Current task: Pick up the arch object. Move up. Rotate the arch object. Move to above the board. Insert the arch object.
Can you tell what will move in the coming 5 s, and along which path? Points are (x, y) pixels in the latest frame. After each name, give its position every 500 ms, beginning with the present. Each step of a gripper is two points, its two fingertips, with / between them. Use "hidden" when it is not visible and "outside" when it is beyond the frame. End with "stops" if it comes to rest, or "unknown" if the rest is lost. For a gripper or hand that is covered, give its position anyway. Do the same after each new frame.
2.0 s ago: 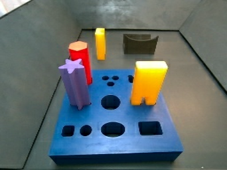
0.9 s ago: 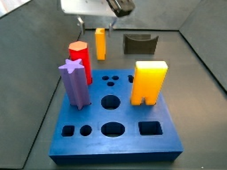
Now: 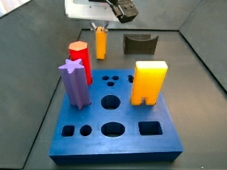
yellow arch block: (101, 43) (101, 42) (100, 34) (97, 20) (92, 7) (90, 4) (91, 13) (92, 26) (93, 37) stops
gripper: (106, 40)/(95, 39) (106, 40)/(96, 39) (106, 30)/(95, 29) (101, 14)/(90, 14) outside outside (95, 9)/(85, 8) (97, 24)/(86, 24) (97, 35)/(88, 35) (104, 35)/(82, 35) (103, 22)/(81, 22)

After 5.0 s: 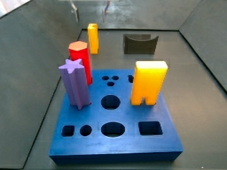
yellow arch block: (93, 39) (93, 39) (93, 39) (93, 39) (93, 39) (93, 39) (93, 39) (93, 37) (92, 26) (90, 16) (87, 3)
gripper: (103, 22)/(81, 22) (102, 19)/(80, 17) (100, 20)/(82, 16) (98, 21)/(85, 15) (94, 22)/(88, 14) (90, 22)/(91, 14) (90, 32)/(92, 23) (92, 41)/(93, 35) (90, 32)/(92, 28) (87, 15)/(89, 11) outside

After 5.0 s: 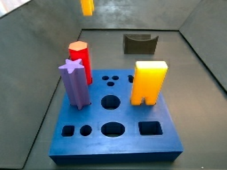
yellow arch block: (87, 3) (85, 0) hidden hidden hidden hidden hidden (112, 1) (131, 7) (142, 29) (145, 45)
gripper: outside outside outside outside outside outside outside outside outside (153, 30)/(135, 31) (160, 48)/(143, 50)

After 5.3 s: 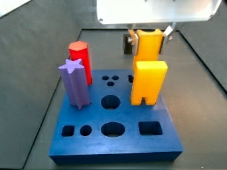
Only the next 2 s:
yellow arch block: (147, 54) (144, 58) (141, 62) (139, 69) (137, 79)
blue board with holes: (115, 115) (114, 116) (114, 116) (112, 117) (109, 118)
purple star peg: (76, 84) (75, 84) (75, 84) (73, 85) (70, 86)
red hexagonal peg: (81, 64) (81, 64) (80, 64) (79, 64) (76, 65)
yellow two-legged block: (148, 83) (148, 83) (148, 83) (146, 84) (144, 84)
gripper: (156, 54)/(140, 54) (153, 60)/(137, 61) (151, 63)/(135, 64) (145, 69)/(131, 69) (143, 80)/(128, 80)

